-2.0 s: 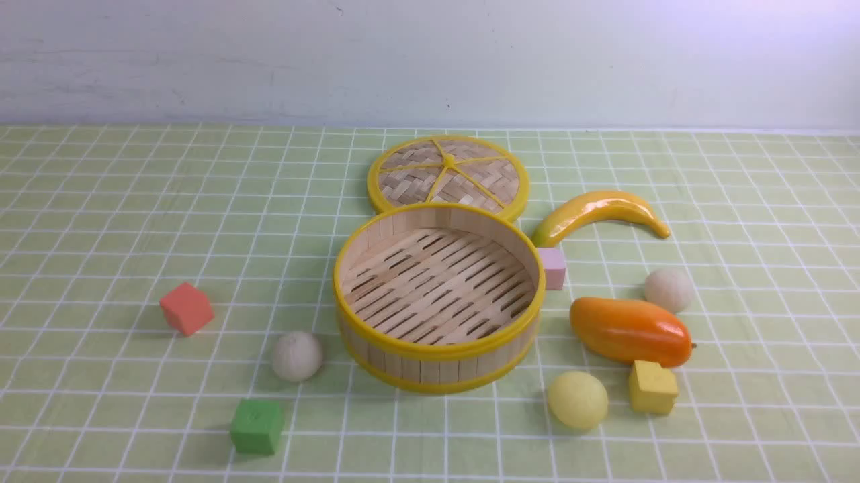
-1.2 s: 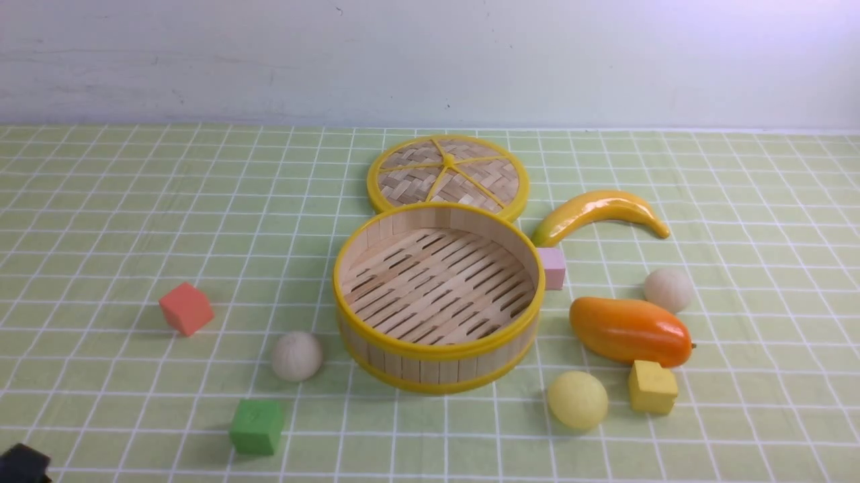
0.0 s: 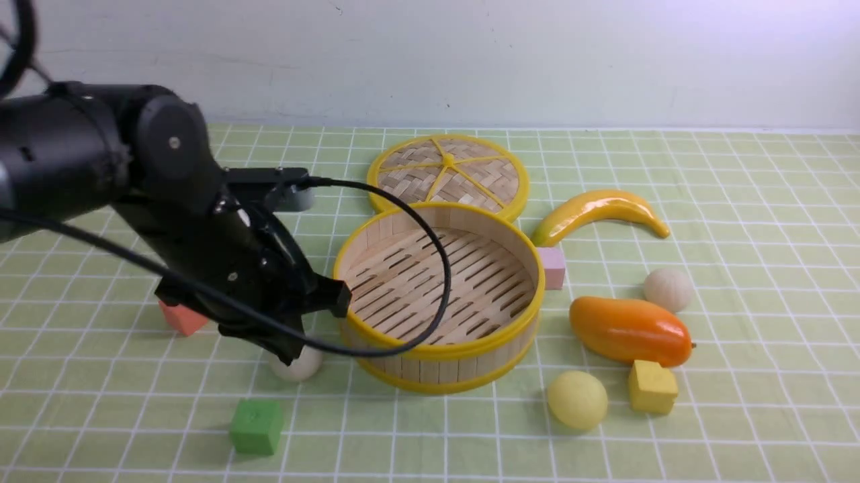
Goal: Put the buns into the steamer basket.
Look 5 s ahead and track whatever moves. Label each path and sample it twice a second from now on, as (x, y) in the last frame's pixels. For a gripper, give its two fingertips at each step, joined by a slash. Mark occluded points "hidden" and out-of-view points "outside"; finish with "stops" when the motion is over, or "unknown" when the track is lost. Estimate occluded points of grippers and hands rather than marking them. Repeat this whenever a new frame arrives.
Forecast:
white bun: (296, 356) (296, 356) (300, 356) (331, 338) (361, 321) (392, 303) stops
robot's left gripper: (298, 348)/(298, 348) (276, 331)/(302, 334) (285, 340)/(312, 344) (293, 295)/(294, 295) (401, 287)/(407, 288) (372, 198)/(396, 203) (210, 302)/(210, 302) (146, 423)/(146, 423) stops
robot's right gripper: outside outside outside outside outside outside outside (844, 446)/outside (658, 410)/(686, 407) (566, 386)/(592, 379) (560, 380)/(585, 375)

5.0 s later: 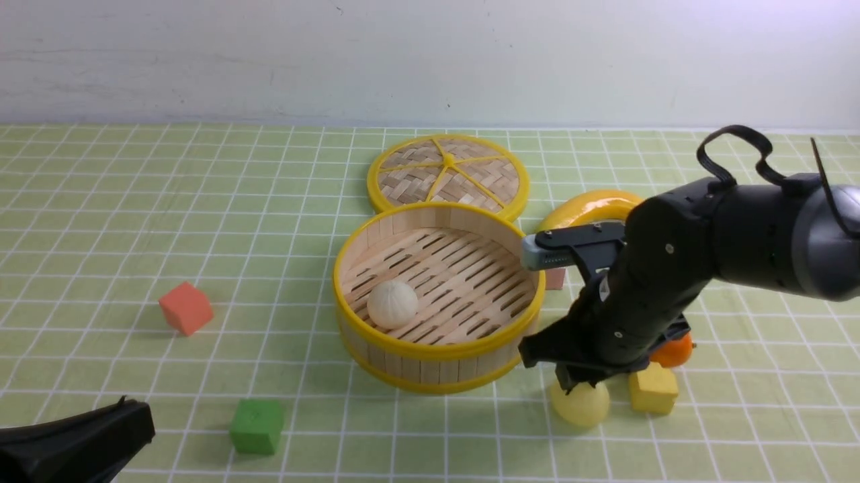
yellow bun: (580, 398) (580, 400) (580, 402) (536, 301) (478, 305) (472, 303) stops
white bun: (668, 290) (668, 290) (668, 290) (668, 290) (668, 290) (668, 290) (668, 290) (668, 290) (671, 286) (485, 223) (434, 262)
robot's right gripper: (560, 380)/(585, 375) (561, 375)/(591, 370) (570, 387)/(580, 385) (541, 289)/(544, 289) (472, 289)/(487, 288) (610, 236)/(654, 227) (664, 259)/(697, 261) (652, 274)/(682, 276) (671, 269)/(673, 269) (494, 206)/(496, 206) (425, 245)/(456, 240)

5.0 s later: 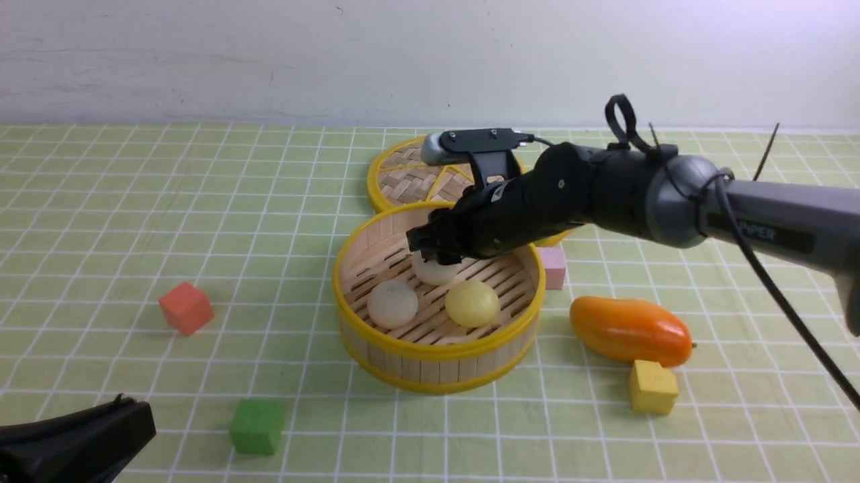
robot's left gripper: (140, 415)/(148, 418) (139, 415)/(149, 419) (138, 415)/(149, 419) (138, 414)/(150, 419) (137, 414)/(151, 420) (138, 414)/(153, 420) (94, 368)/(112, 373) outside outside stops
robot's right gripper: (425, 245)/(456, 240) (582, 215)/(610, 207) (752, 370)/(752, 370) (855, 389)/(855, 389) outside outside stops

